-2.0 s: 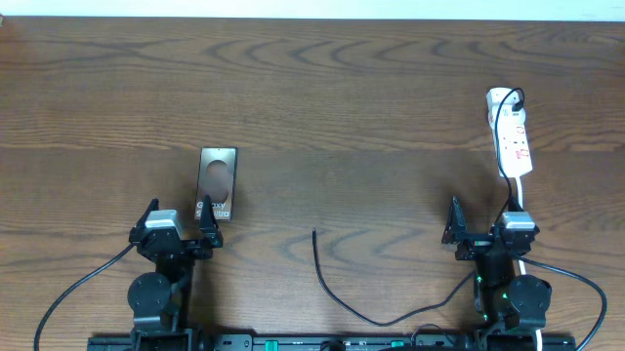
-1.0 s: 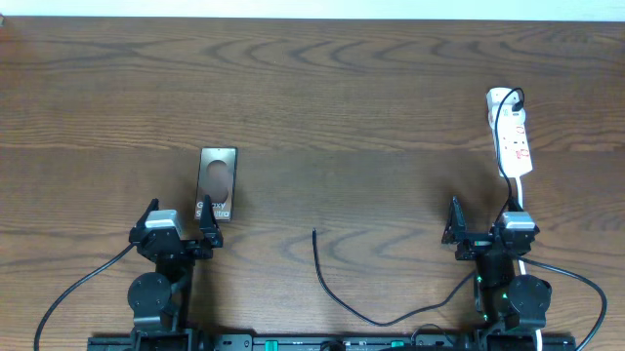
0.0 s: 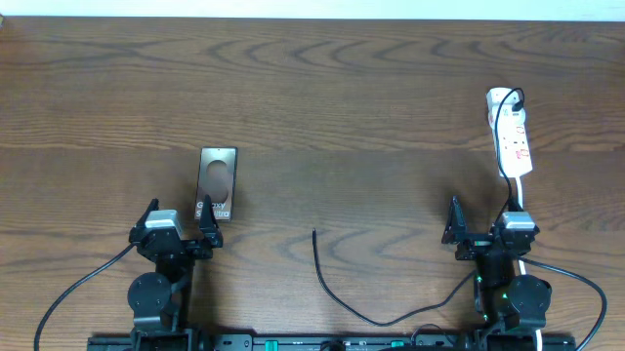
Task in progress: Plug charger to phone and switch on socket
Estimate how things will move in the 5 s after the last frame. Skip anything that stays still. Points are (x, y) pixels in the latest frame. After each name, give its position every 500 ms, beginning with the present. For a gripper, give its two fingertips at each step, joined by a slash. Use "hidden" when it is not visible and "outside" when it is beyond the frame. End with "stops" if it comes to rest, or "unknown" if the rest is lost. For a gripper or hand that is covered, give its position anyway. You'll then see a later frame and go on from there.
robot's left gripper: (159, 201)/(208, 199) (159, 201)/(208, 199) (159, 201)/(207, 199) (159, 201)/(207, 199) (148, 176)/(201, 175) (156, 148)/(206, 145) (174, 162)/(219, 159) (175, 161)/(222, 158) (184, 187)/(229, 184) (192, 190)/(235, 189) (193, 185)/(236, 184)

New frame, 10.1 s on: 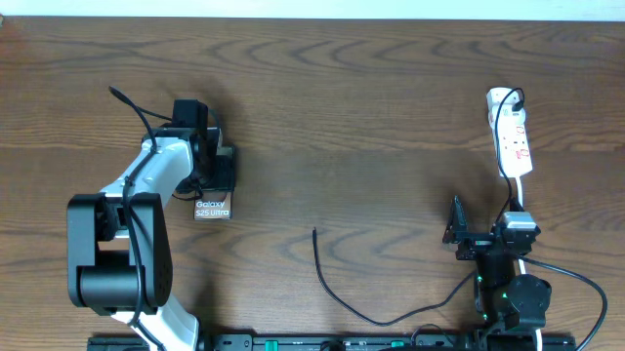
Galaxy smartphone: (215, 182) (215, 182) (215, 182) (214, 178) (221, 173) (251, 143) (285, 100) (289, 81) stops
robot's left gripper: (201, 185)/(230, 185) (201, 185)/(230, 185) (201, 185)/(230, 185) (201, 184)/(230, 184) (198, 176)/(229, 175) (249, 155)/(271, 145) (283, 106)/(288, 85) (290, 95)/(284, 59) stops

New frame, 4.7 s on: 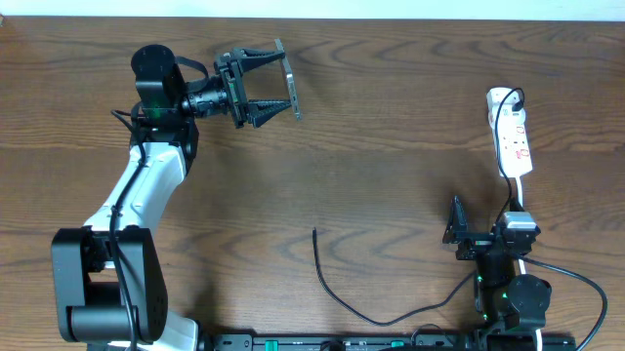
Galaxy smartphone: (289, 80) (288, 81) (288, 82) (287, 83) (286, 82) (286, 82) (287, 86) (286, 91) (284, 96) (299, 112) (327, 129)
robot's left gripper: (290, 95)/(283, 58) (290, 95)/(283, 58) (290, 98)/(283, 61) (289, 98)/(281, 61) (289, 98)/(281, 60) (289, 98)/(281, 60) (287, 104)/(283, 69) (284, 108)/(283, 77) (281, 110)/(283, 80) (297, 127)/(304, 98) (324, 144)/(337, 117)
robot's right gripper: (456, 199)/(509, 200) (456, 199)/(509, 200) (456, 199)/(509, 200) (456, 199)/(509, 200) (456, 199)/(509, 200) (456, 199)/(509, 200) (456, 199)/(509, 200) (453, 196)/(503, 196) (417, 164)/(455, 151) (372, 161)/(387, 144) (356, 161)/(378, 144)

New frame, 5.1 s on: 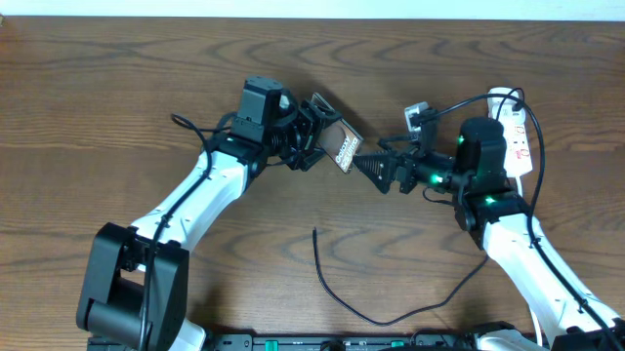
Galaxy smartphone: (333, 133) (339, 126) (357, 132) (360, 131) (363, 132) (363, 132) (353, 122) (342, 112) (334, 115) (332, 114) (328, 113)
robot's left gripper: (327, 146)/(339, 118) (336, 141)/(346, 112) (353, 149)/(363, 119) (356, 148)/(367, 118) (358, 149)/(369, 119) (352, 148)/(366, 108) (318, 115)/(323, 75) (301, 101)/(307, 66) (319, 105)/(328, 69) (319, 100)/(326, 71) (321, 90)/(323, 79)
robot's right gripper: (355, 157)/(379, 142) (342, 155)/(373, 143) (346, 149)/(371, 139) (349, 147)/(369, 140) (365, 142)/(365, 142) (368, 140)/(369, 140) (390, 117)/(390, 117) (355, 111)/(355, 111) (335, 118)/(335, 118) (336, 116)/(336, 117) (330, 120)/(330, 120)

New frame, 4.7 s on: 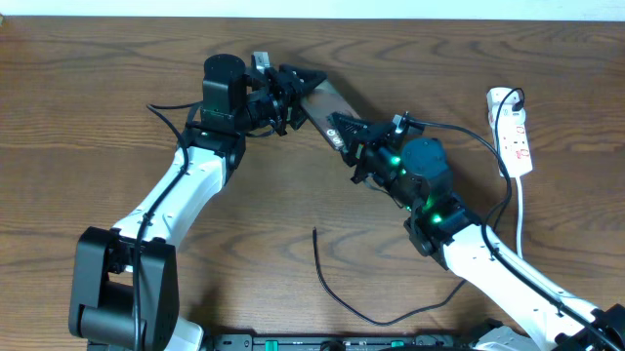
Galaxy smartphone: (331, 114) (327, 113) (322, 112) (232, 89) (185, 104) (187, 111) stops
robot's left gripper: (320, 95)/(325, 76) (321, 86)/(321, 84) (320, 86)/(321, 84) (209, 63)/(209, 61) (179, 69)/(179, 67) stops
robot's right gripper: (333, 118)/(332, 119) (330, 119)/(330, 120) (336, 94)/(326, 133) (340, 92)/(339, 123) (317, 154)/(342, 179) (307, 206)/(346, 222) (292, 211)/(331, 220) (295, 218)/(340, 229) (301, 232)/(340, 240) (304, 234)/(338, 238) (298, 240)/(334, 243)

